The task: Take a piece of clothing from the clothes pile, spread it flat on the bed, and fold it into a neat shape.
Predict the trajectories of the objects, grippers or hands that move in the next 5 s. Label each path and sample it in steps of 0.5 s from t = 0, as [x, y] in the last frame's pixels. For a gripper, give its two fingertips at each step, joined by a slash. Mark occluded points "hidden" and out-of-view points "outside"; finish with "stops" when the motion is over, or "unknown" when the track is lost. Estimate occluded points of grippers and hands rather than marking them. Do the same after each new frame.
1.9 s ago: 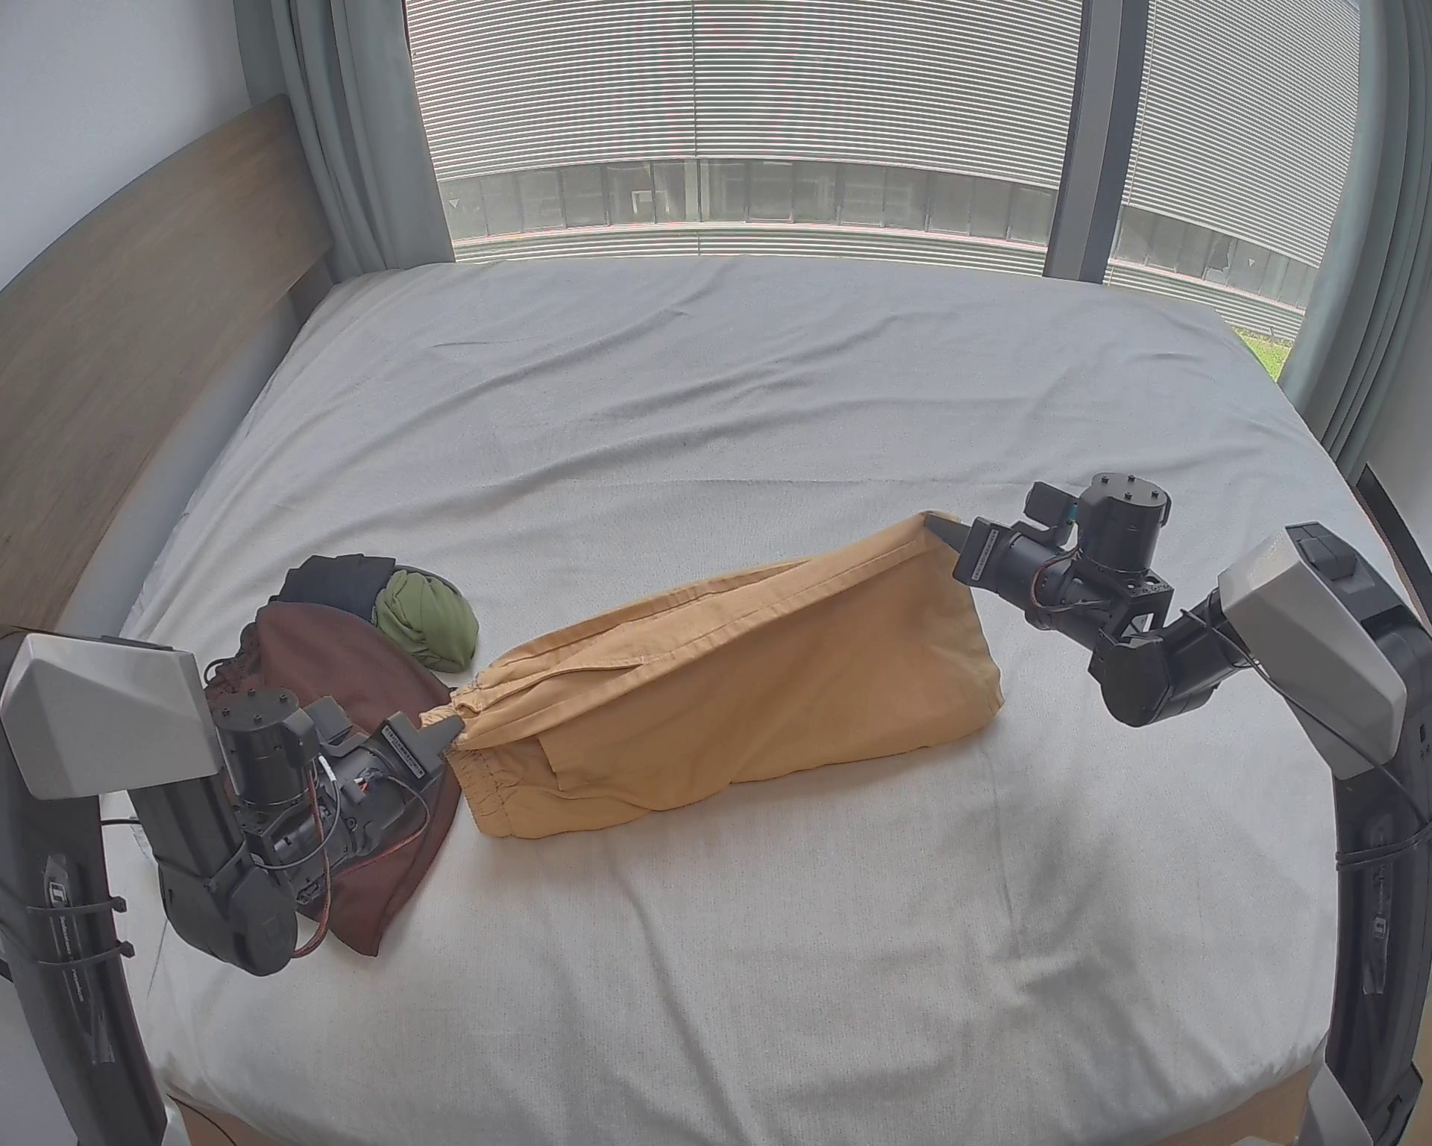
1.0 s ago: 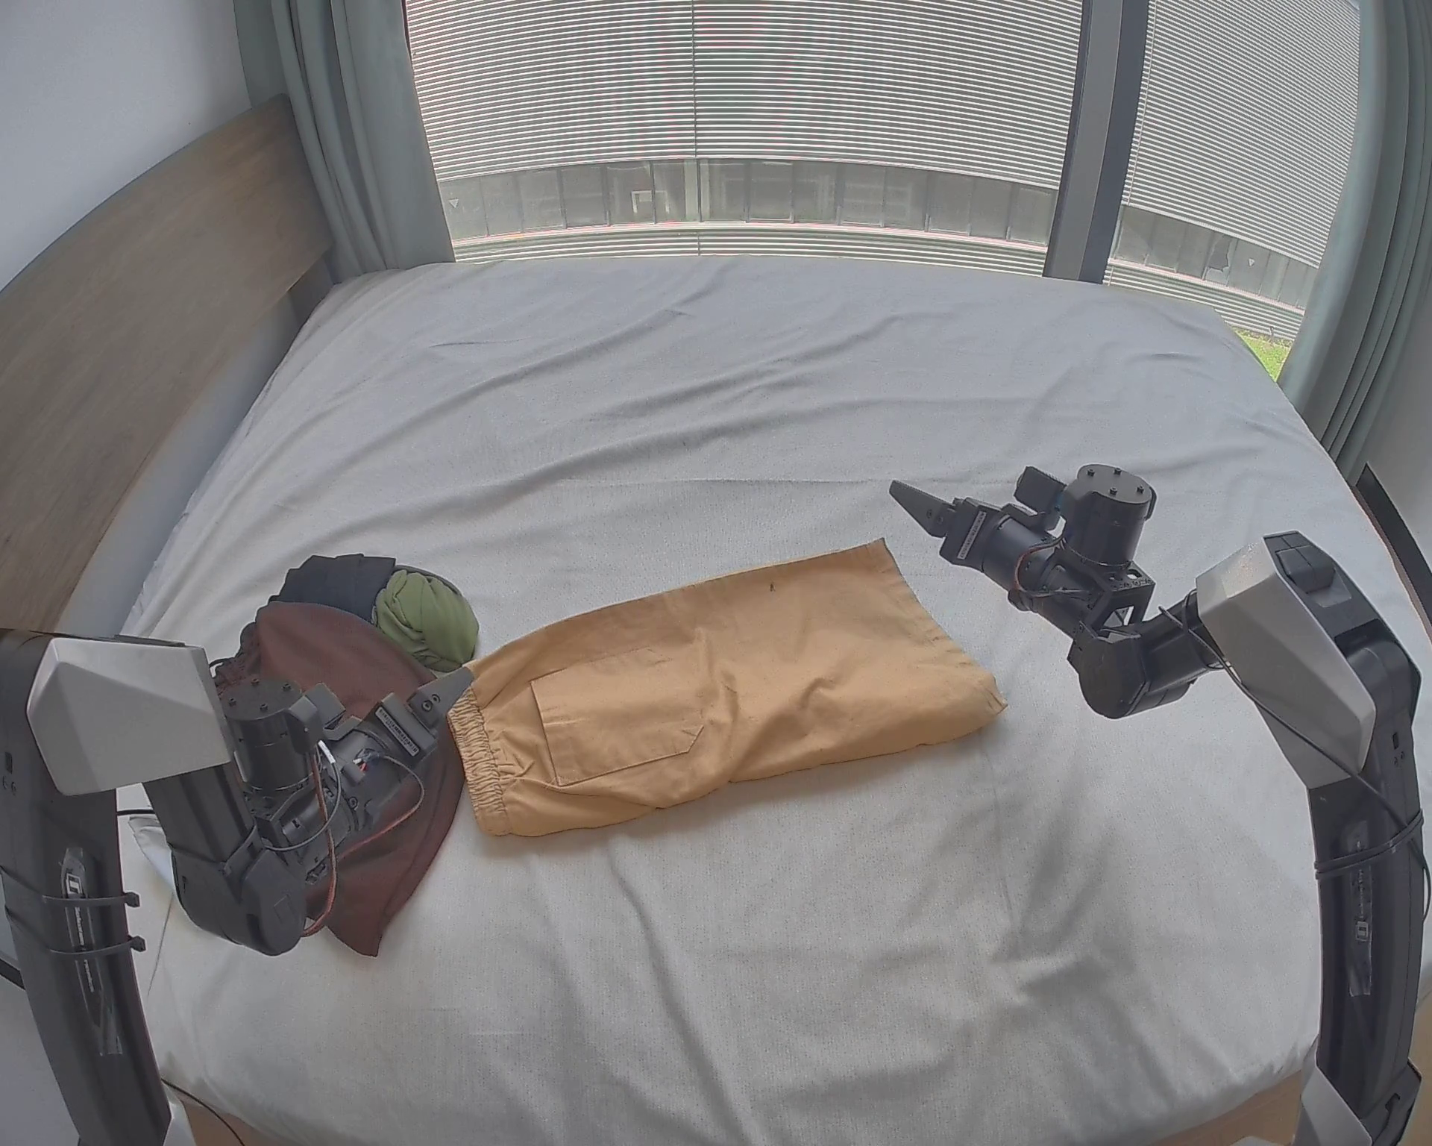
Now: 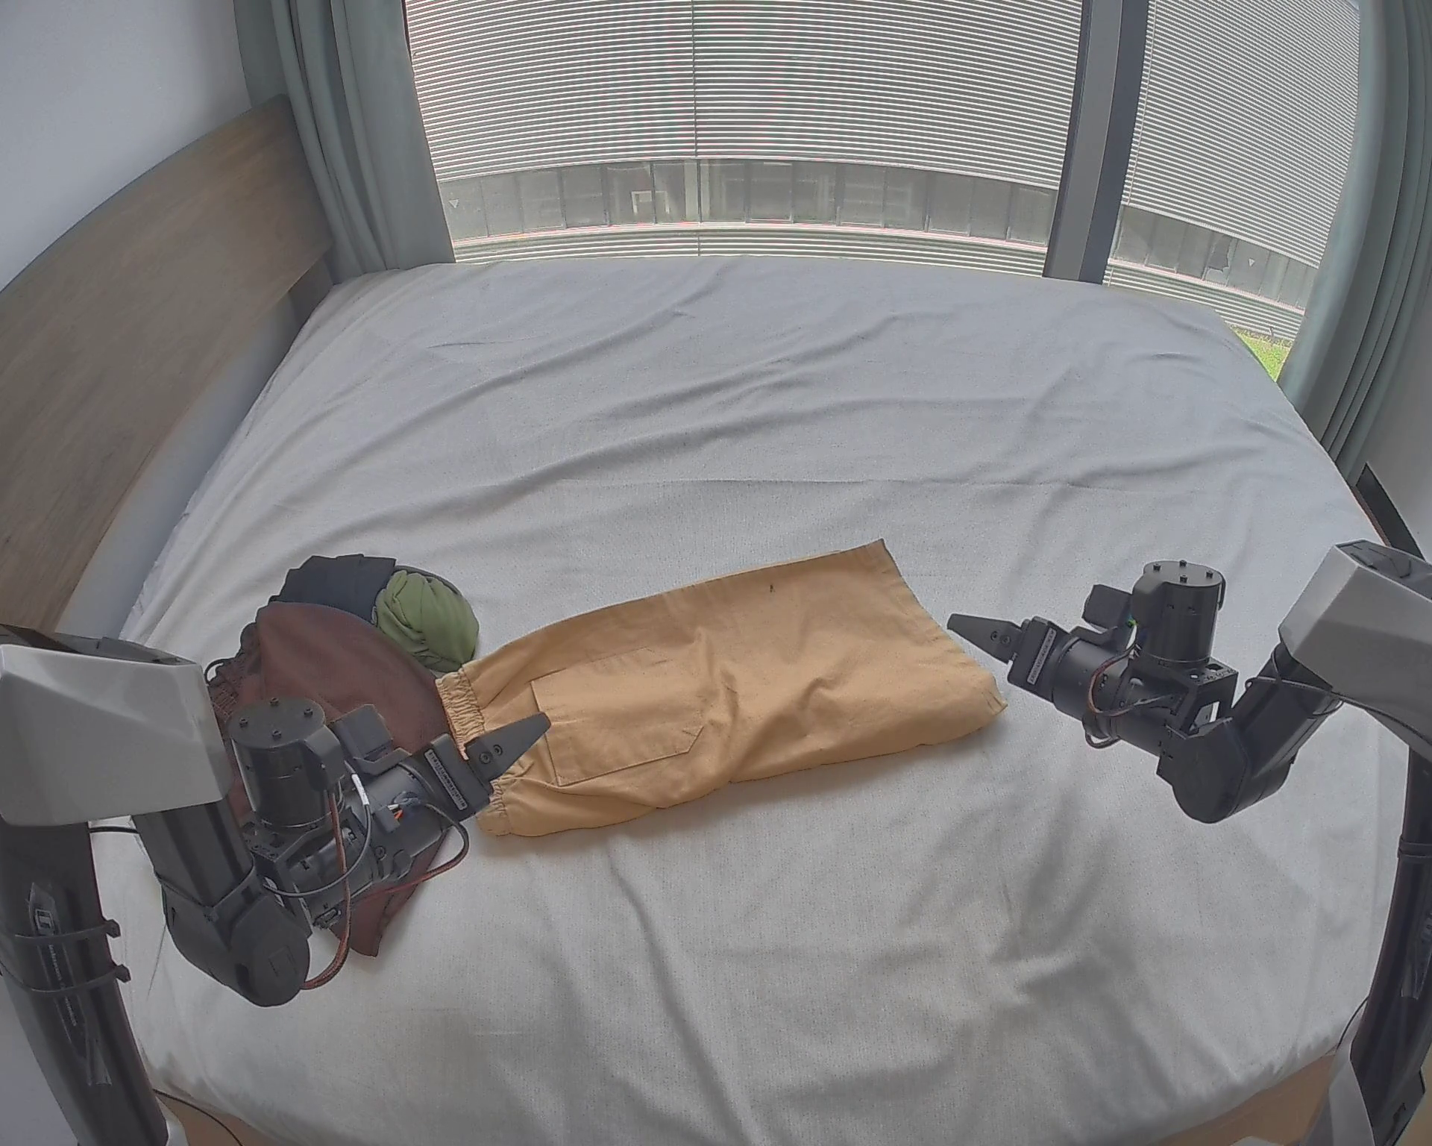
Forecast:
tan shorts: [727, 692] [727, 692] [727, 692] [727, 692] [727, 692] [727, 692] [743, 711] [798, 755] [846, 791] [860, 801] [859, 801]
robot's left gripper: [477, 758]/[542, 719] [472, 757]/[542, 726] [469, 756]/[539, 725] [468, 756]/[538, 725] [466, 755]/[536, 723] [466, 756]/[536, 724] [468, 761]/[537, 730] [469, 767]/[538, 735] [471, 769]/[541, 738] [485, 789]/[555, 759] [505, 811]/[577, 784]
robot's right gripper: [954, 615]/[1016, 648] [949, 673]/[1008, 705] [926, 719]/[986, 747] [900, 699]/[961, 727] [867, 683]/[930, 709] [887, 692]/[915, 704] [921, 731]/[925, 732] [979, 799]/[983, 799] [1056, 839]/[1060, 840] [1036, 849]/[1078, 857] [997, 934]/[1063, 933]

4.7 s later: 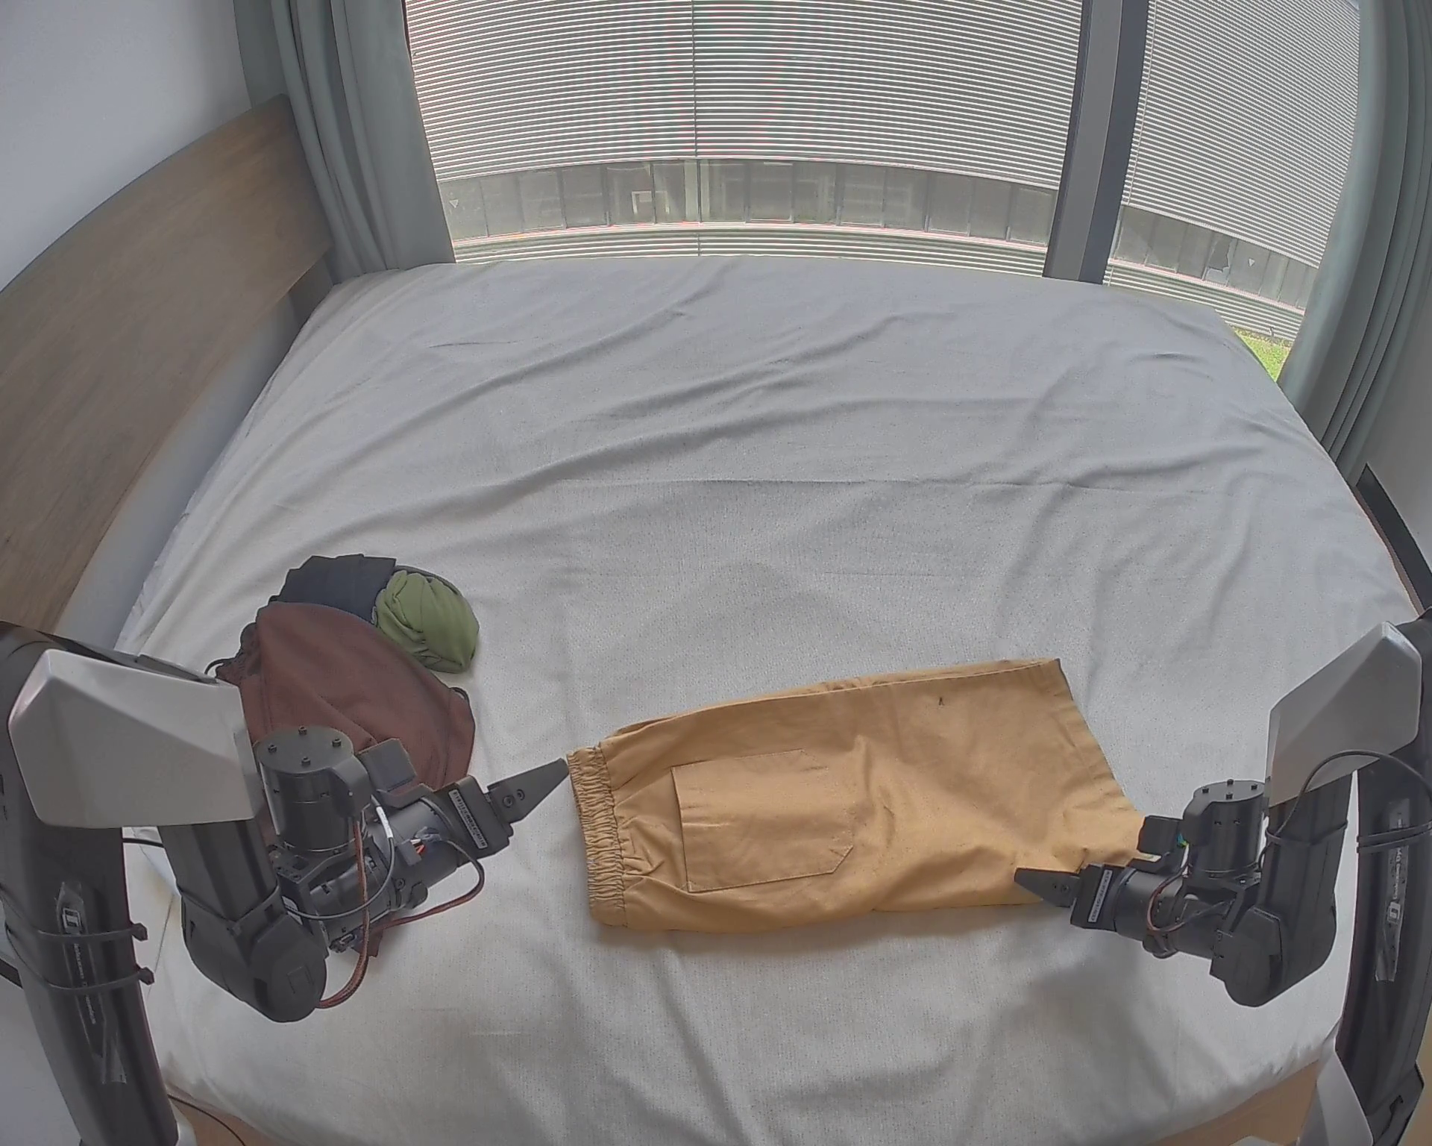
tan shorts: [859, 801] [859, 801] [859, 801] [859, 801] [859, 801] [859, 801] [859, 801] [843, 810] [780, 818] [722, 822] [700, 826]
robot's left gripper: [491, 794]/[562, 766] [516, 827]/[589, 801] [552, 868]/[626, 845] [590, 879]/[663, 854] [596, 876]/[670, 852] [596, 864]/[672, 845] [622, 843]/[689, 819] [636, 847]/[644, 843] [552, 826]/[560, 822] [476, 817]/[483, 812] [445, 809]/[451, 804]
robot's right gripper: [1020, 868]/[1086, 878] [977, 947]/[1042, 937] [951, 828]/[1008, 833] [958, 806]/[1012, 813] [965, 794]/[1017, 803] [962, 796]/[1014, 805] [961, 797]/[1013, 806] [962, 798]/[1013, 807] [960, 800]/[1012, 808] [952, 808]/[1005, 815] [942, 816]/[996, 822]

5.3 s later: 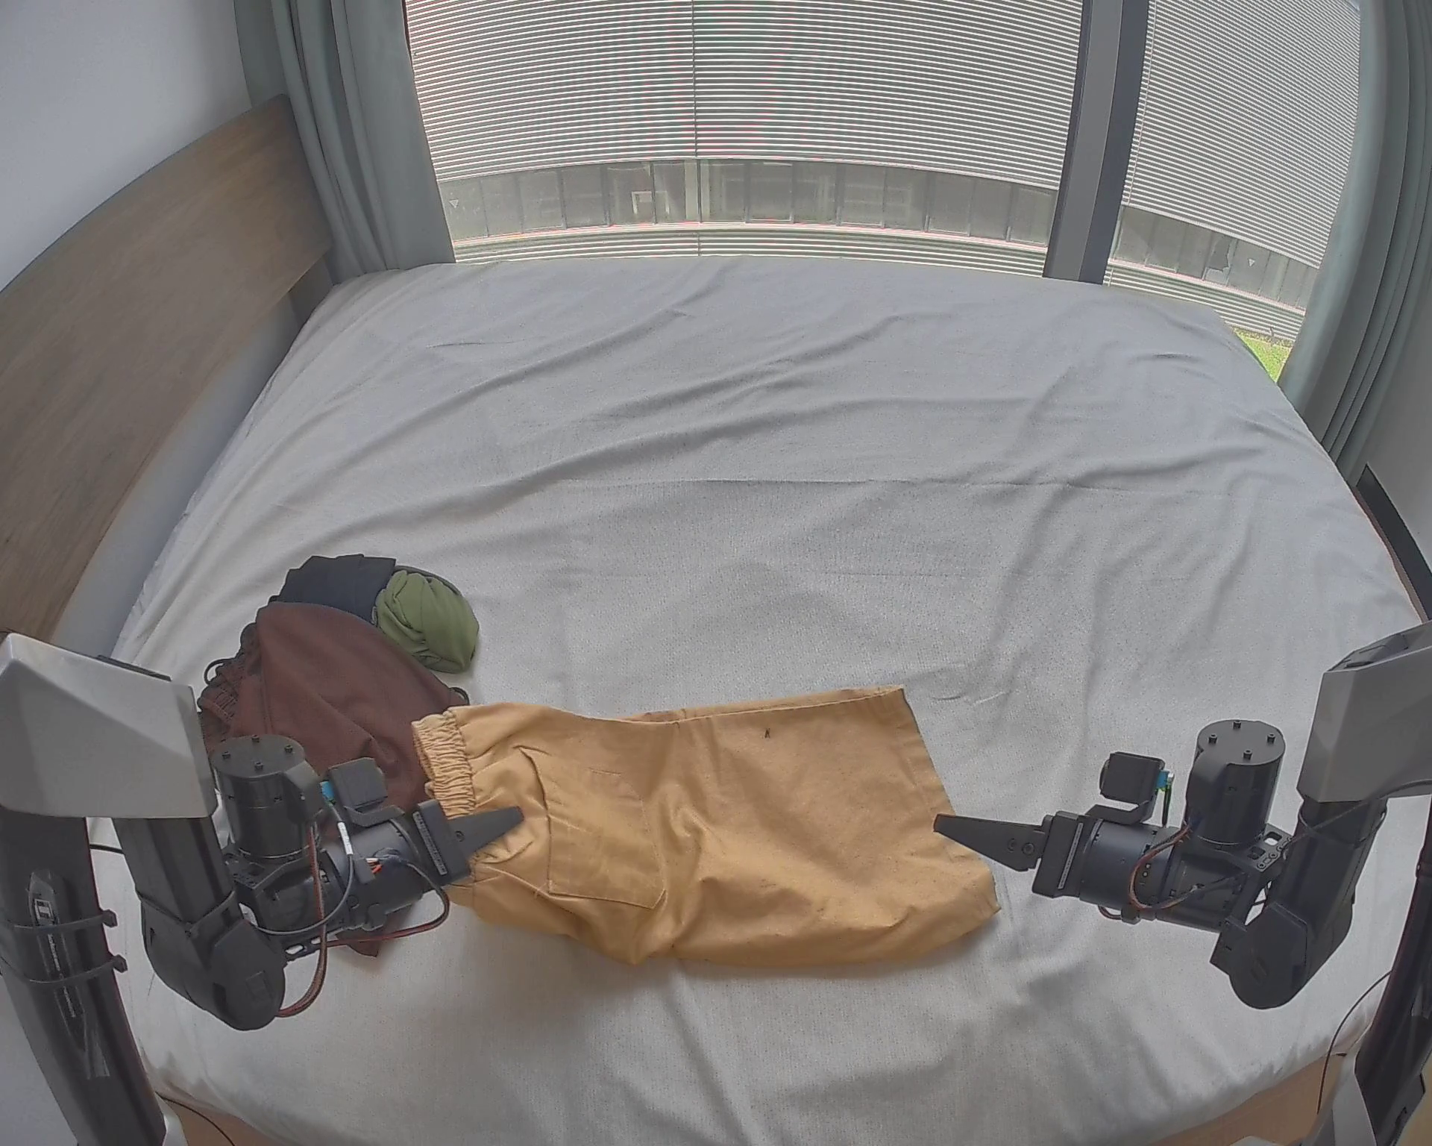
tan shorts: [716, 830] [752, 826] [786, 818] [809, 814] [826, 819] [830, 826] [828, 830] [836, 835] stops
robot's left gripper: [510, 815]/[517, 812] [599, 796]/[607, 793] [690, 776]/[698, 773] [764, 771]/[772, 768] [823, 784]/[832, 781] [851, 803]/[859, 801] [847, 814]/[891, 804] [825, 814]/[903, 796] [720, 794]/[799, 776] [514, 787]/[581, 780] [438, 813]/[514, 853]
robot's right gripper: [941, 816]/[995, 821] [949, 803]/[1002, 808] [971, 777]/[1022, 786] [997, 738]/[1045, 753] [1005, 723]/[1052, 740] [1010, 715]/[1056, 733] [1013, 709]/[1059, 727] [1013, 710]/[1059, 728] [1006, 721]/[1052, 737] [996, 742]/[1044, 755] [988, 768]/[1039, 782]

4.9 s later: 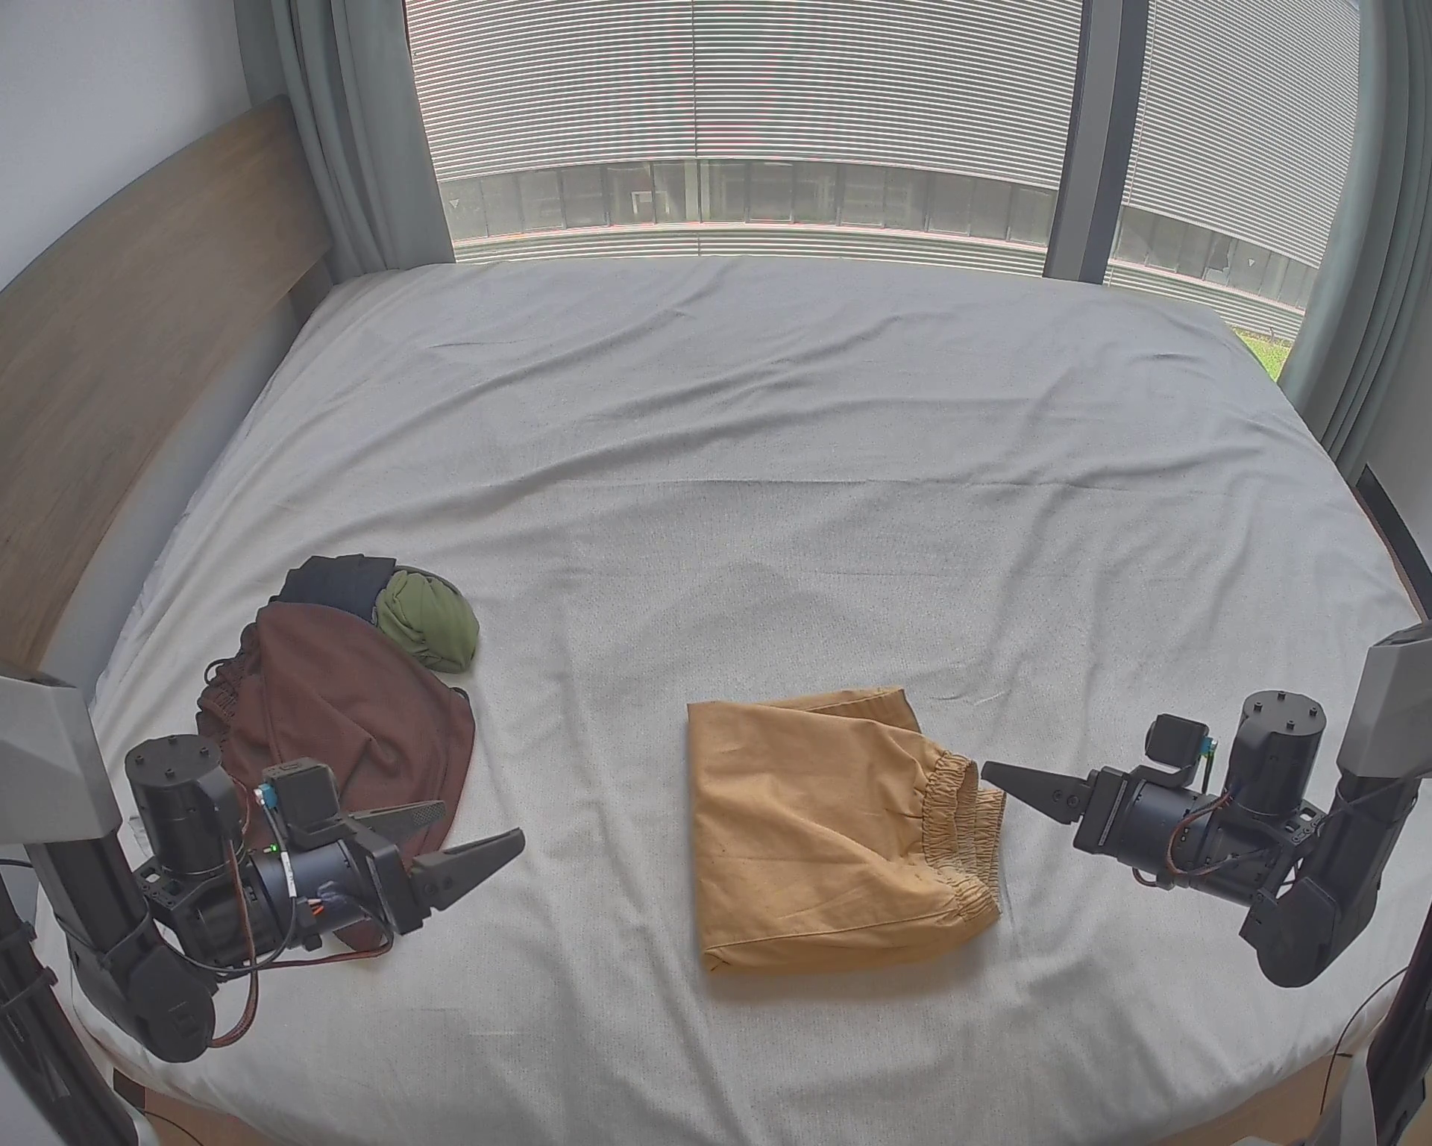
tan shorts: [839, 835] [839, 835] [839, 835] [839, 835] [839, 835] [839, 835] [839, 835] [837, 835] [832, 825] [835, 791] [827, 727]
robot's left gripper: [444, 804]/[518, 835] [422, 828]/[494, 888] [423, 844]/[496, 907] [431, 854]/[504, 920] stops
robot's right gripper: [989, 764]/[1039, 777] [984, 804]/[1037, 819] [969, 860]/[1025, 876] [948, 873]/[1007, 889] [906, 883]/[965, 900] [913, 866]/[975, 884] [904, 869]/[966, 884] [916, 874]/[942, 880] [912, 856]/[925, 858] [910, 787]/[921, 790] [876, 685]/[887, 689]

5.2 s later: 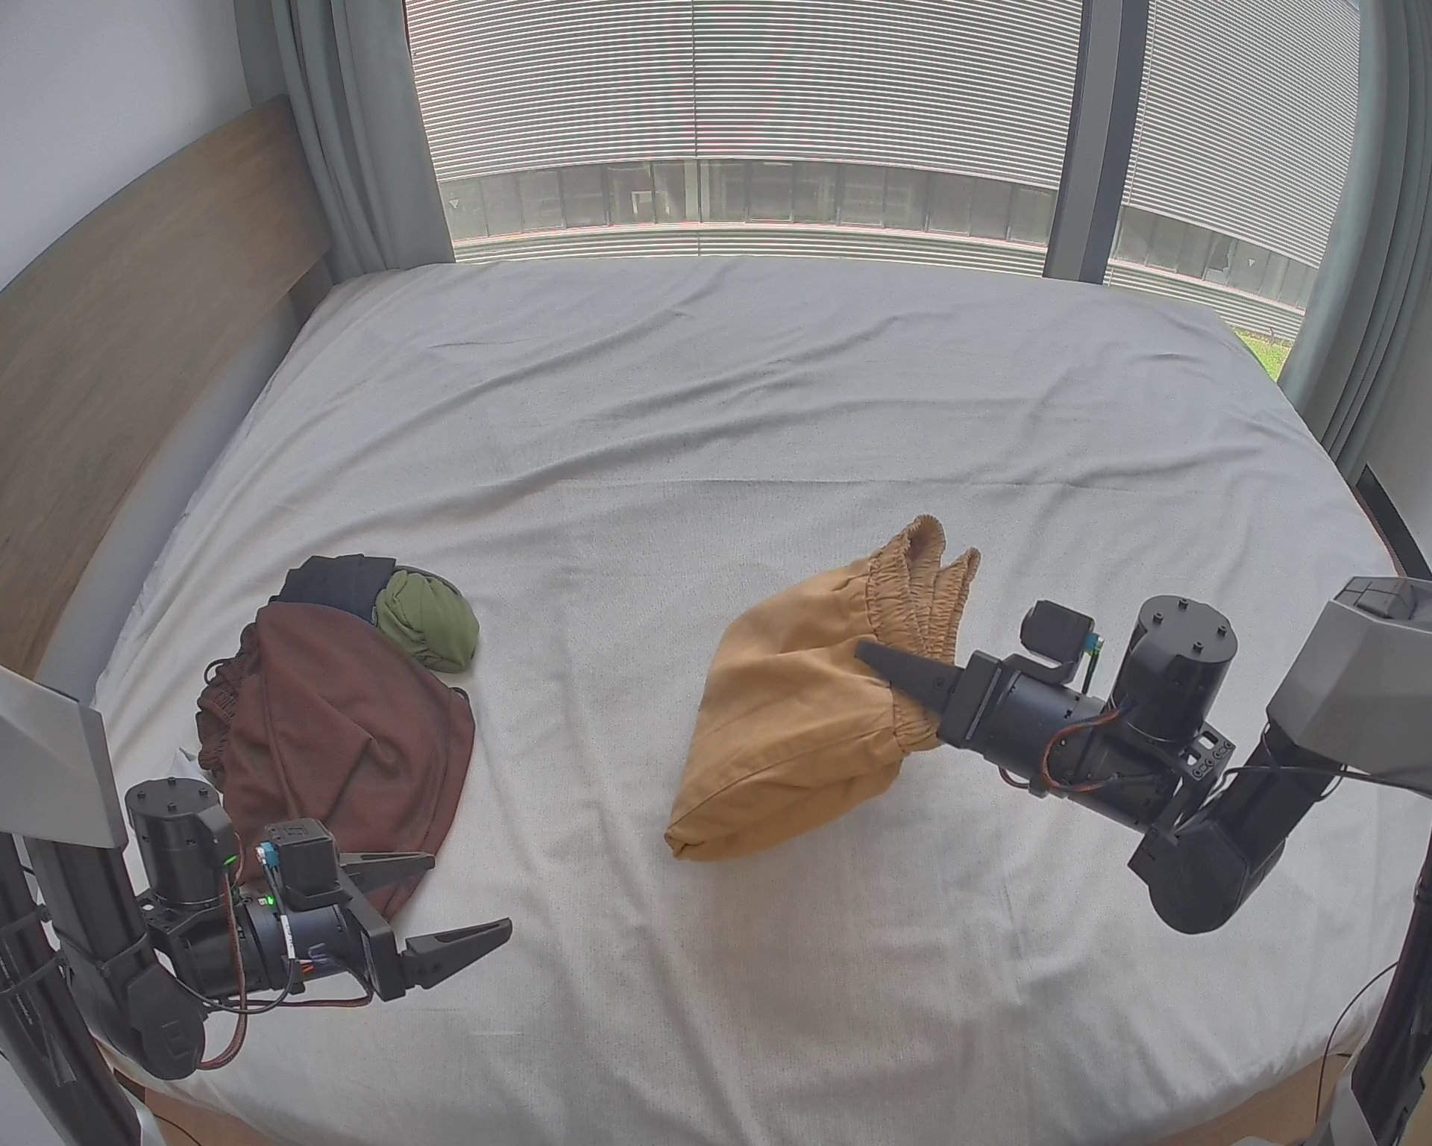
tan shorts: [817, 694] [803, 616] [802, 590] [789, 565] [737, 558] [752, 618] [771, 654] [779, 661] stops
robot's right gripper: [864, 644]/[875, 648] [850, 548]/[860, 556] [841, 513]/[852, 521] [832, 492]/[844, 501] [769, 473]/[782, 481] [805, 602]/[818, 606] [851, 659]/[862, 663] [848, 647]/[903, 665] [910, 572]/[967, 597] [817, 605]/[881, 622] [828, 664]/[891, 677]

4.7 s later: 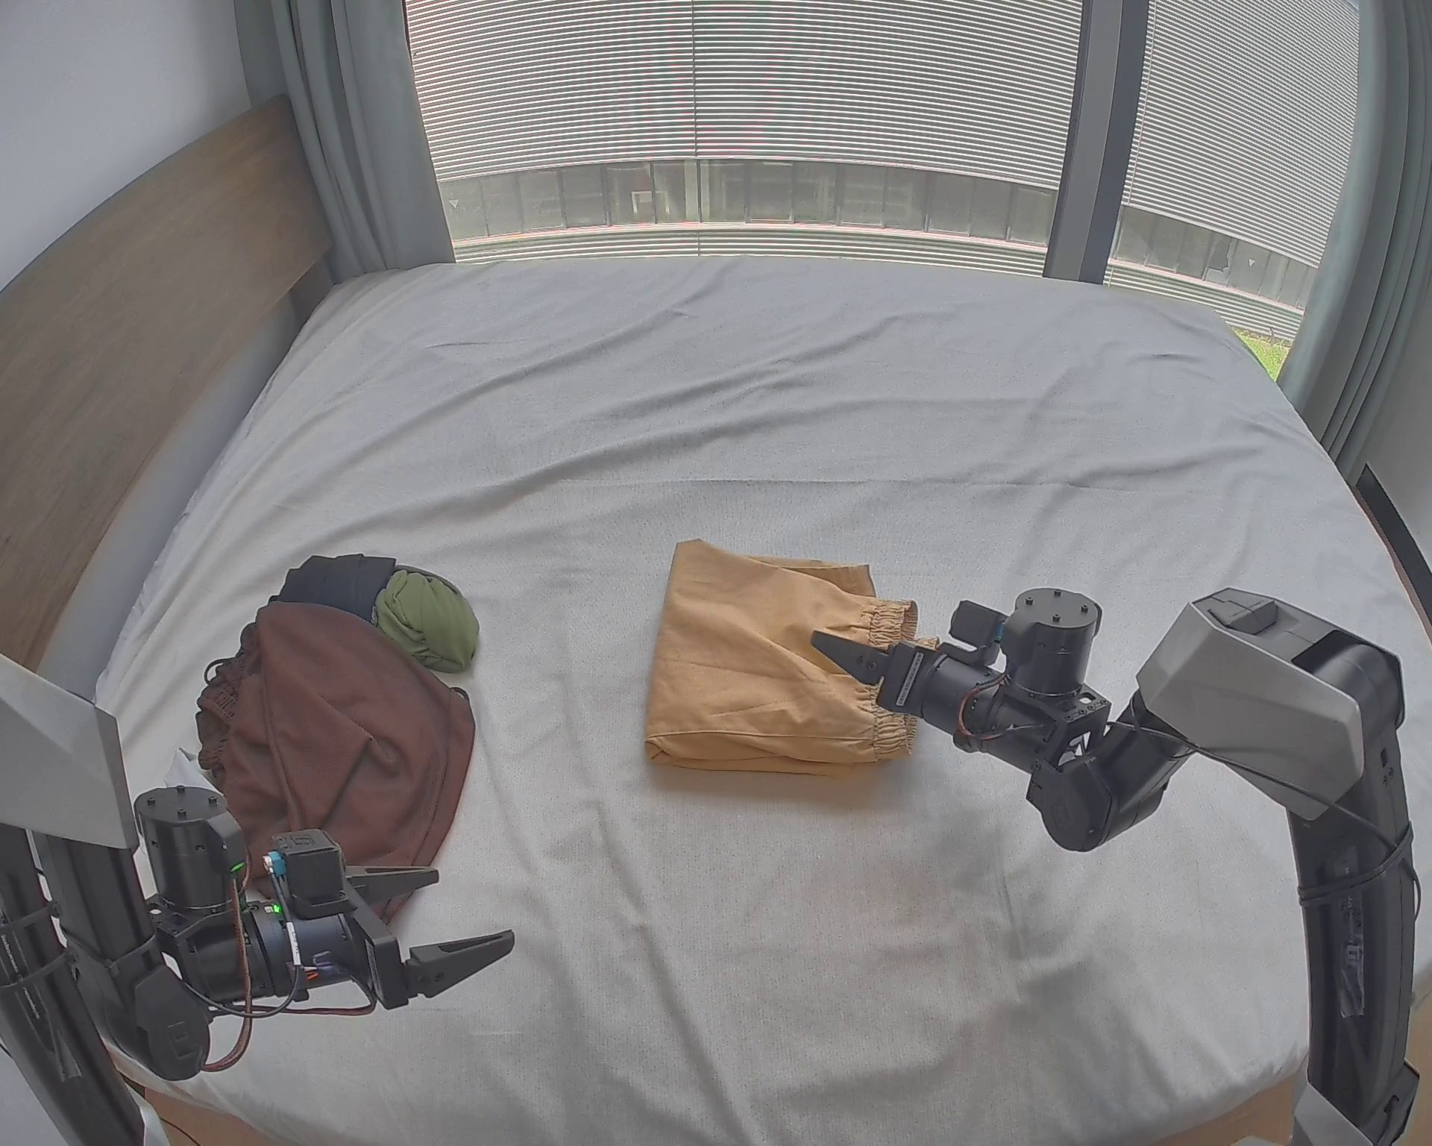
robot's left gripper: [436, 874]/[507, 937] [437, 874]/[508, 937] [433, 852]/[505, 917] [419, 753]/[494, 840] [379, 771]/[461, 898] [268, 867]/[349, 1016] [178, 954]/[267, 1105] [141, 980]/[241, 1127] [89, 958]/[192, 1050] [67, 960]/[170, 1021] [67, 959]/[169, 1020]
robot's right gripper: [818, 630]/[882, 646] [829, 673]/[893, 687] [857, 617]/[922, 634] [1038, 536]/[1102, 548] [1274, 616]/[1303, 601] [1400, 809]/[1412, 752] [1404, 942]/outside [1376, 936]/outside [1380, 926]/outside [1380, 926]/outside [1361, 947]/outside

